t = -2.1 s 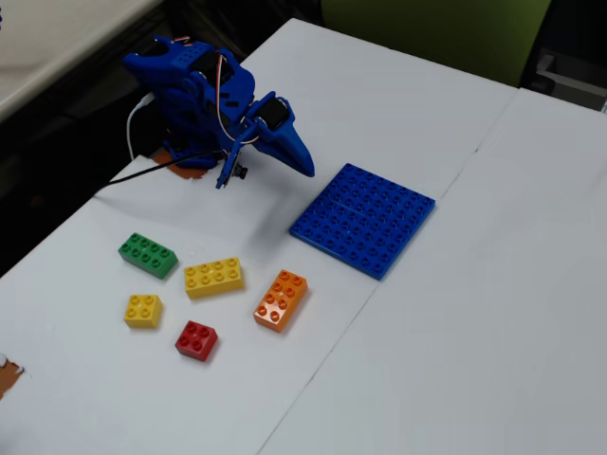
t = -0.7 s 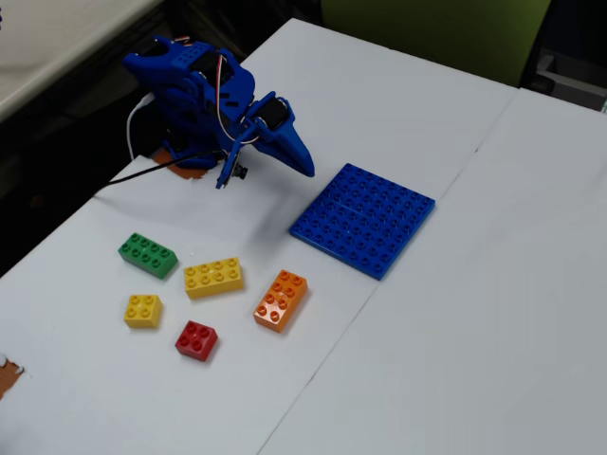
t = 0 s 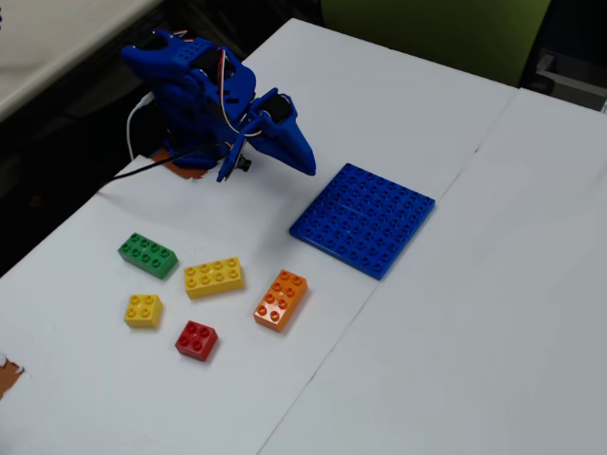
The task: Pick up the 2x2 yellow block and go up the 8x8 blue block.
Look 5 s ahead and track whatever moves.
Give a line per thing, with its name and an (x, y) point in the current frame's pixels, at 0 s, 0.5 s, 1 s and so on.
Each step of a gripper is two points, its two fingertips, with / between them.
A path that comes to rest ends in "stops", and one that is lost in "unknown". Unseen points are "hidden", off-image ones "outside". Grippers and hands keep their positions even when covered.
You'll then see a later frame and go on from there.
yellow 2x2 block: (143, 311) (143, 311) (143, 311) (143, 311) (143, 311) (143, 311) (143, 311) (143, 311) (143, 311) (143, 313) (156, 276)
blue gripper: (315, 173)/(312, 175) (304, 146)/(301, 152) (240, 177)/(239, 177) (175, 208)/(177, 202) (142, 254)/(148, 243) (138, 294)/(147, 275) (133, 307)/(146, 280) (131, 321)/(145, 292) (134, 328)/(147, 299) (134, 330)/(149, 301) (146, 292)/(161, 264)

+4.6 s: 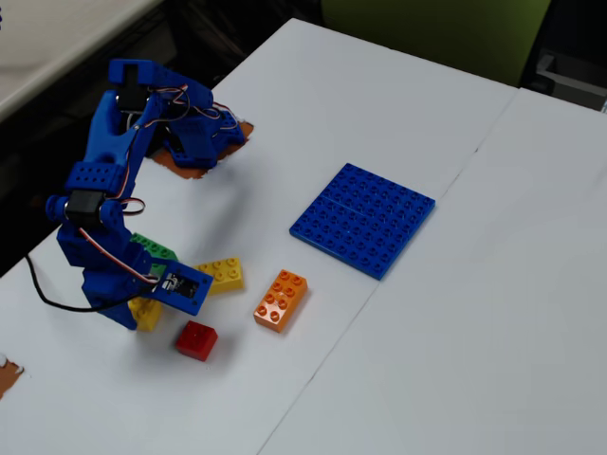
yellow 2x2 block: (143, 313) (160, 267) (176, 221) (258, 190) (329, 167) (351, 170) (363, 170) (364, 166) (362, 161) stops
blue gripper: (134, 330)/(149, 301) (149, 283)/(165, 255) (165, 236)/(180, 209) (245, 205)/(262, 179) (316, 181)/(334, 157) (338, 183)/(356, 159) (351, 184)/(369, 159) (351, 179)/(371, 155) (349, 174)/(368, 150) stops

